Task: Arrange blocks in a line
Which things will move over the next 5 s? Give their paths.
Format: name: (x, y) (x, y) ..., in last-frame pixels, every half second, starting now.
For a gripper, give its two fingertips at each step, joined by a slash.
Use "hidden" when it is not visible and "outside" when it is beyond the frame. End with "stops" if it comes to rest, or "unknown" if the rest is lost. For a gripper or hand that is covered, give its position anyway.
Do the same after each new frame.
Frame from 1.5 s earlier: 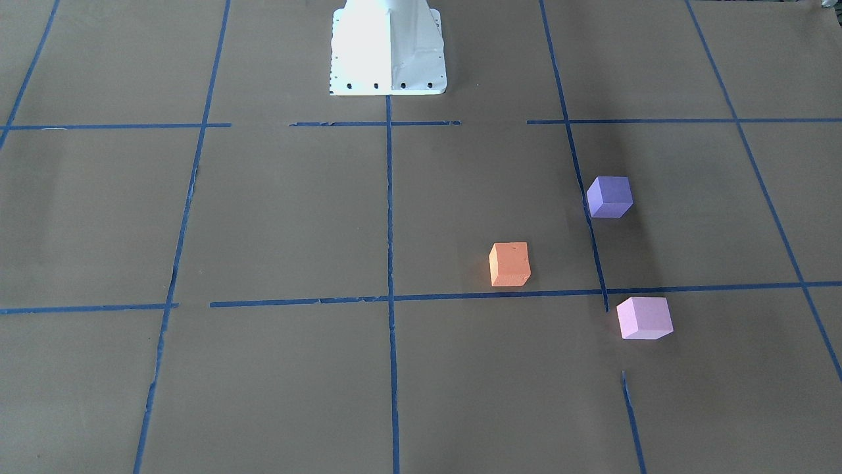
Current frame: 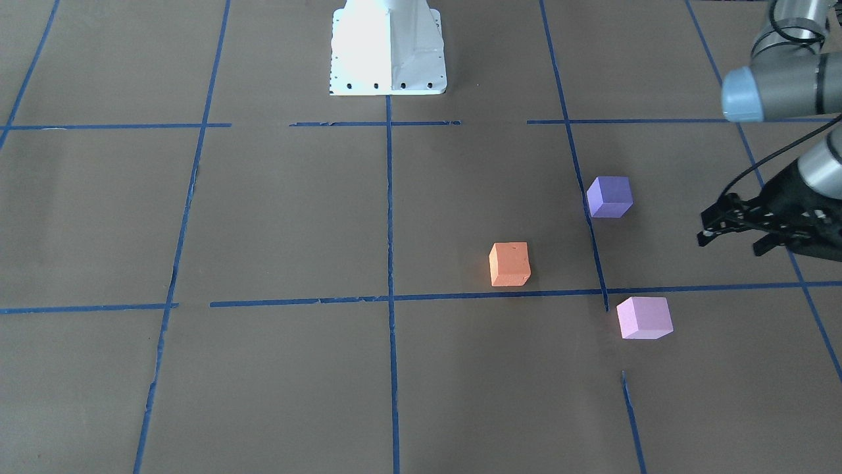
orange block: (509, 263) (509, 263) (509, 263) (509, 263) (509, 263) (527, 264) (547, 265) (577, 261) (607, 258) (637, 254) (637, 258)
black robot gripper: (701, 241)/(758, 250) (606, 243)/(654, 256) (510, 245)/(550, 262) (491, 251)/(530, 267) (490, 259)/(529, 272) (507, 258)/(548, 269) (527, 255)/(569, 266) (559, 253)/(600, 263) (592, 250)/(631, 260) (624, 248)/(662, 257) (623, 251)/(662, 261)

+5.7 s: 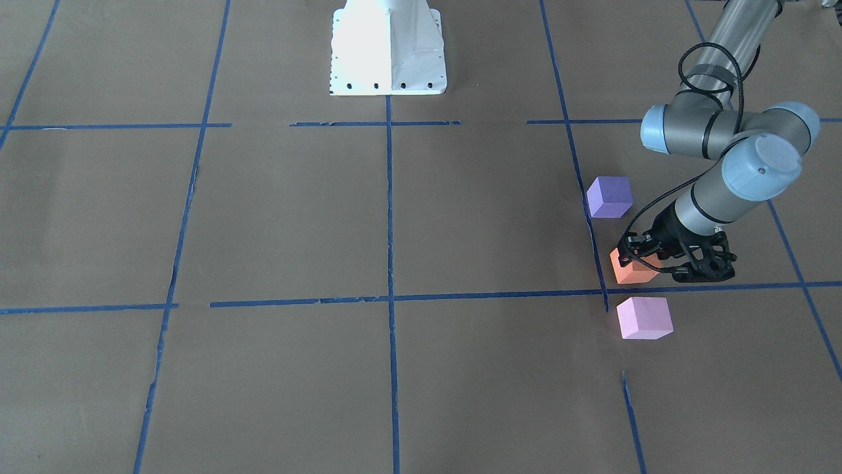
black robot gripper: (621, 257)/(660, 267) (620, 259)/(659, 268) (618, 259)/(659, 269) (614, 259)/(659, 269) (631, 257)/(679, 263) (647, 254)/(699, 258) (659, 252)/(714, 254) outside outside outside outside

